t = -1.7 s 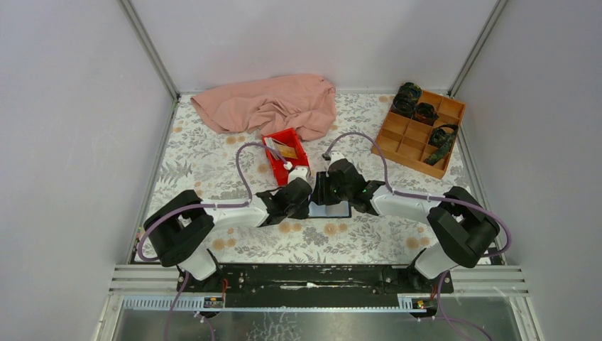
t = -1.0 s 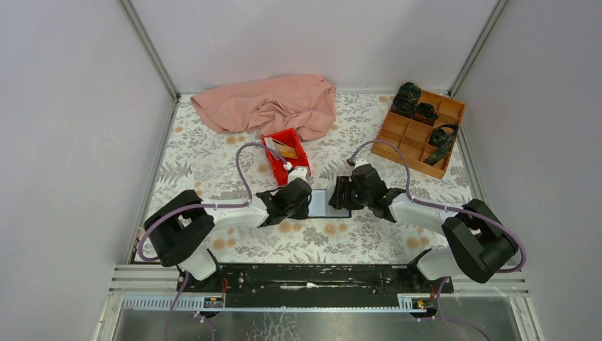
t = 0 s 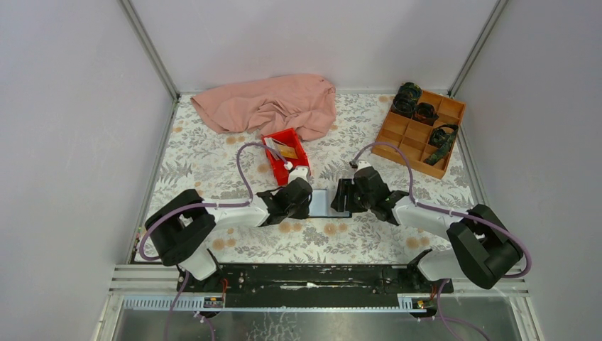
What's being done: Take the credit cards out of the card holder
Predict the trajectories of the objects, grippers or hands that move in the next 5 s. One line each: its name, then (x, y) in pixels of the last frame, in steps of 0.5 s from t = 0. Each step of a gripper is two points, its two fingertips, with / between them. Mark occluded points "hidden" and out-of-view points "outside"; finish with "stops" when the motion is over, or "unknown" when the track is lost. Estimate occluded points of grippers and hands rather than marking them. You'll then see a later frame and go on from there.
robot's left gripper: (306, 210)/(308, 211) (306, 210)/(308, 211) (306, 210)/(308, 211) (308, 209)/(310, 210) (309, 209)/(311, 209) (295, 208)/(298, 208) (313, 205)/(315, 205) (329, 209)/(329, 209) (324, 206)/(329, 206) (321, 198)/(331, 197) (329, 200)/(338, 198)
robot's right gripper: (332, 205)/(346, 204) (329, 204)/(342, 203) (328, 204)/(341, 203) (319, 206)/(334, 205) (313, 204)/(328, 203) (306, 205)/(321, 203) (336, 191)/(336, 191) (345, 195)/(345, 195) (343, 200)/(343, 200) stops

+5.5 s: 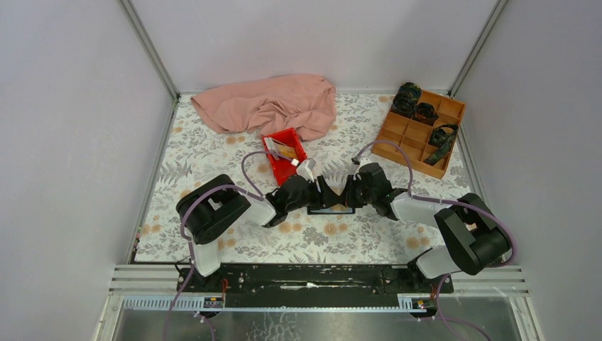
robot's left gripper: (333, 199)/(341, 198) (334, 200)/(340, 199) (333, 202)/(336, 201) (333, 203)/(334, 203) (334, 204)/(335, 204) (334, 204)/(335, 204) (333, 204)/(336, 204) (332, 205)/(335, 205) (330, 208)/(330, 208) (331, 207)/(331, 207) (336, 197)/(336, 197)
robot's right gripper: (338, 200)/(338, 200) (341, 200)/(341, 200) (347, 199)/(347, 199) (348, 201)/(352, 201) (346, 201)/(349, 201) (348, 201)/(348, 201) (346, 198)/(346, 198) (343, 200)/(343, 200) (343, 199)/(350, 199) stops

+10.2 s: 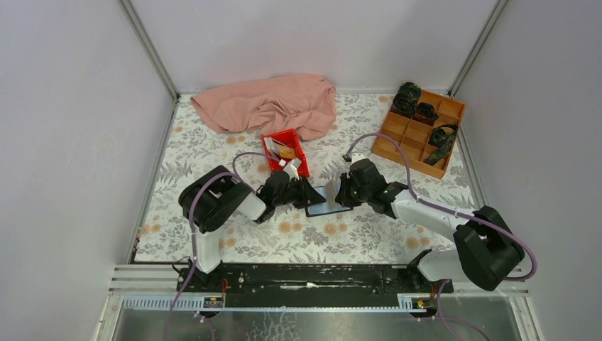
black card holder with clear sleeves: (328, 200) (328, 200) (327, 200) (322, 201) (319, 201) (318, 200) (314, 200) (303, 201) (299, 205) stops
robot's left gripper: (323, 198)/(324, 197) (324, 197)/(325, 196) (324, 197)/(325, 196) (317, 198)/(318, 198) (314, 198)/(315, 198) (312, 198)/(313, 198) (310, 198)/(311, 198) (299, 200)/(299, 200) (293, 207)/(293, 207) (290, 206)/(290, 206) (289, 211)/(289, 211)
robot's right gripper: (337, 199)/(337, 199) (334, 201)/(334, 201) (325, 208)/(331, 206) (321, 208)/(329, 205) (319, 205)/(327, 203) (312, 203)/(320, 200) (305, 206)/(317, 202) (302, 206)/(314, 202) (307, 205)/(307, 205) stops

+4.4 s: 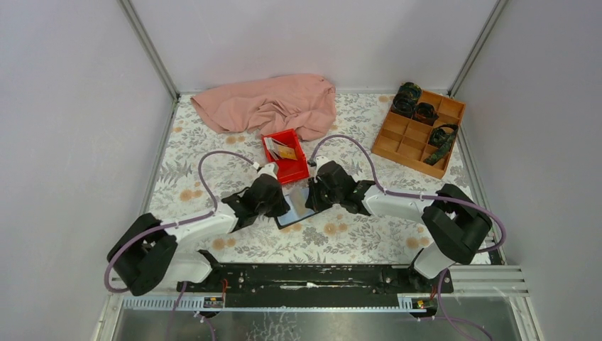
robot's left gripper: (290, 208)/(290, 208) (286, 213)/(286, 213) (297, 205)/(297, 205) (297, 205)/(297, 205) (292, 207)/(292, 207) (290, 209)/(290, 209) (290, 208)/(290, 208) (276, 211)/(281, 211) (262, 205)/(271, 204) (275, 216)/(275, 216) (275, 219)/(275, 219)
robot's right gripper: (307, 205)/(307, 205) (307, 206)/(307, 206) (305, 207)/(305, 207) (296, 213)/(302, 210) (292, 217)/(301, 212) (291, 218)/(303, 211) (295, 206)/(299, 204) (300, 210)/(300, 210) (296, 214)/(296, 214) (293, 215)/(302, 211) (284, 214)/(291, 211)

